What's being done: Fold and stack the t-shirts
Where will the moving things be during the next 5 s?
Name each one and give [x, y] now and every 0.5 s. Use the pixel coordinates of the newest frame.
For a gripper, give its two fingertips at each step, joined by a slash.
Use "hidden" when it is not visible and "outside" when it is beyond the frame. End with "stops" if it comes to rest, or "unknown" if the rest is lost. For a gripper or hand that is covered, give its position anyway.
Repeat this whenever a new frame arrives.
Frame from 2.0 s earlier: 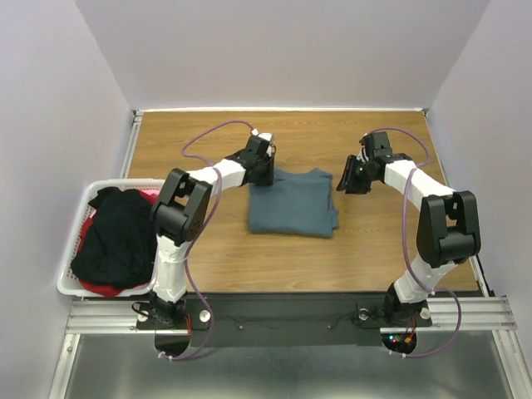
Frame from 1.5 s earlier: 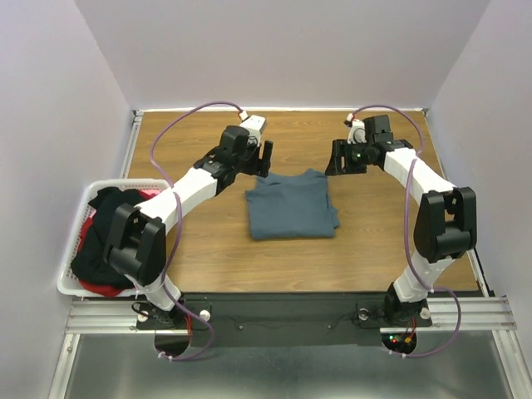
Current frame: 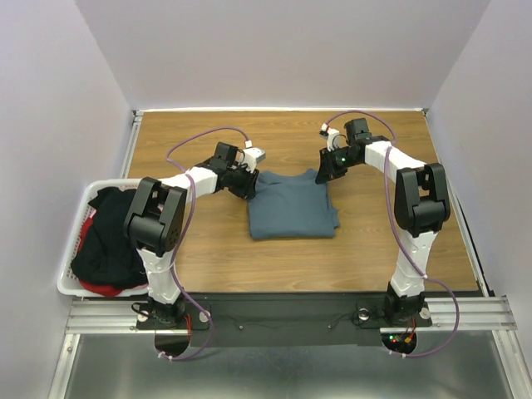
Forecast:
folded blue-grey t-shirt: [292, 205] [292, 205] [288, 196] [290, 197] [289, 195] [288, 189] [286, 185] stops
robot's left gripper: [252, 193]/[255, 195] [255, 184]/[255, 184] [259, 170]/[259, 170] [263, 173]/[263, 173] [258, 169]/[258, 169] [254, 166]/[254, 166] [245, 164]/[255, 166] [246, 146]/[262, 148] [257, 168]/[260, 168] [244, 167]/[257, 165] [256, 191]/[265, 191]
robot's right gripper: [315, 182]/[316, 181] [318, 179]/[318, 179] [324, 173]/[324, 173] [325, 179]/[325, 179] [326, 177]/[326, 177] [323, 167]/[324, 167] [318, 154]/[327, 154] [311, 153]/[318, 154] [307, 170]/[310, 171] [320, 161]/[322, 163] [308, 196]/[311, 197]

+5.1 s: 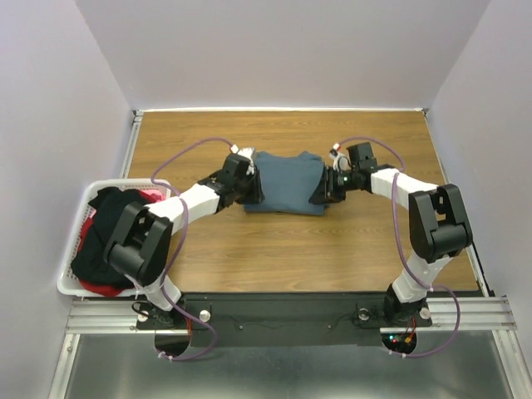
folded blue-grey t-shirt: [286, 184] [284, 183] [284, 183] [284, 183] [284, 183] [284, 183] [292, 182] [345, 170] [384, 161] [393, 160] [393, 160]
robot's left gripper: [255, 197]/[263, 197] [243, 204]/[247, 203] [239, 182]/[254, 181] [241, 187]/[255, 186] [244, 179]/[263, 181] [213, 190]/[232, 190] [202, 191]/[221, 190] [202, 188]/[221, 187] [201, 186]/[221, 185] [196, 185]/[216, 184] [146, 170]/[175, 158]
robot's right gripper: [309, 200]/[312, 202] [328, 206]/[329, 207] [322, 163]/[325, 165] [319, 167]/[322, 169] [326, 171]/[342, 178] [305, 192]/[323, 197] [316, 193]/[316, 193] [392, 171]/[392, 171] [415, 161]/[415, 161] [425, 165]/[450, 162] [479, 122]/[513, 145]

